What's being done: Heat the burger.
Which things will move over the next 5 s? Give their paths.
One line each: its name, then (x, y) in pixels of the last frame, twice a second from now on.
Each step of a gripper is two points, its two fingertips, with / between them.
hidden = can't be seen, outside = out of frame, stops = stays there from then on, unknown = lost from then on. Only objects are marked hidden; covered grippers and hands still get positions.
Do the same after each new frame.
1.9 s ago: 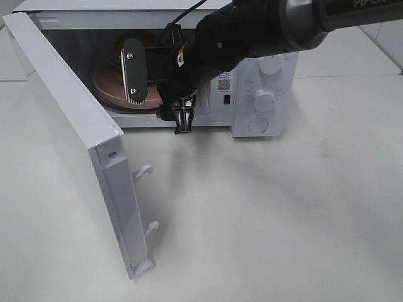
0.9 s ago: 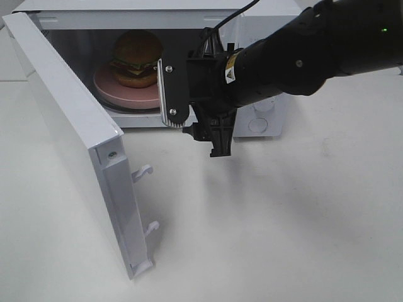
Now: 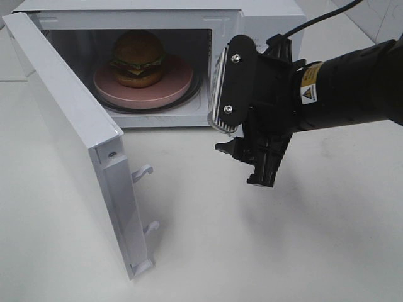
right gripper: (215, 147)/(217, 89) (234, 155)/(251, 101) (296, 169)/(327, 123) (345, 180)/(387, 142) outside outside outside outside outside outside outside

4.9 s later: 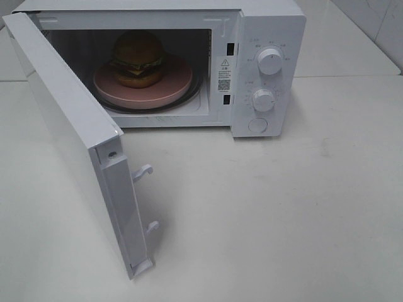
white microwave door: (76, 133) (76, 133) (76, 133) (76, 133) (76, 133) (76, 133) (76, 133) (76, 133) (78, 133) (95, 125) (124, 103)
left gripper: outside outside outside outside outside outside outside outside (35, 122)/(30, 118) (72, 120)/(67, 116) (108, 93)/(103, 89)

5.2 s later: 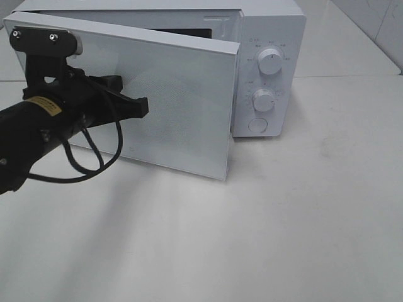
white microwave door: (130, 96) (131, 82) (130, 79) stops
left gripper: (122, 82)/(117, 78) (144, 62)/(139, 60) (162, 71)/(157, 69) (183, 70)/(178, 67) (198, 79)/(193, 77) (199, 139)/(193, 144) (184, 187)/(177, 197) (118, 185)/(111, 196) outside outside outside

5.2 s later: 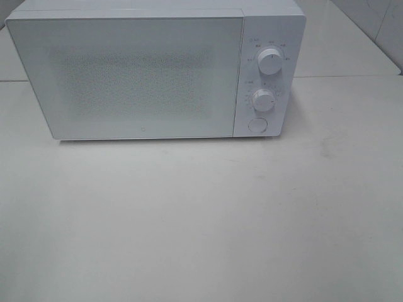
right gripper: outside outside outside outside outside outside outside outside outside (360, 86)/(402, 86) (316, 111)/(374, 109)

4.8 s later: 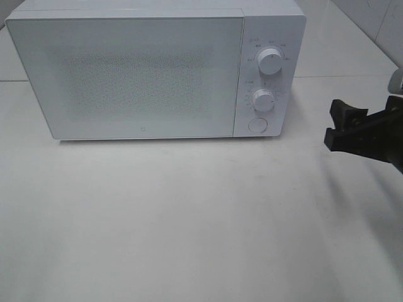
right gripper: (335, 103)/(394, 101) (288, 123)/(345, 121) (257, 114)/(310, 113) (252, 107)/(302, 107) (246, 100)/(293, 100) (241, 94)/(285, 94) (239, 99)/(283, 99) (249, 99)/(276, 99) (253, 99)/(274, 99) (253, 97)/(273, 102) (258, 92)/(269, 108)

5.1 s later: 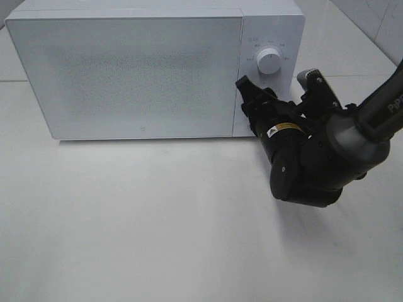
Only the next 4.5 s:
right gripper: (259, 91)/(268, 109) (264, 90)/(262, 110) (267, 91)/(258, 109) (268, 91)/(258, 109) (265, 89)/(256, 111) (260, 81)/(251, 118) (254, 90)/(251, 118) (249, 112)/(256, 113) (244, 135)/(260, 108) (266, 125)/(285, 96)

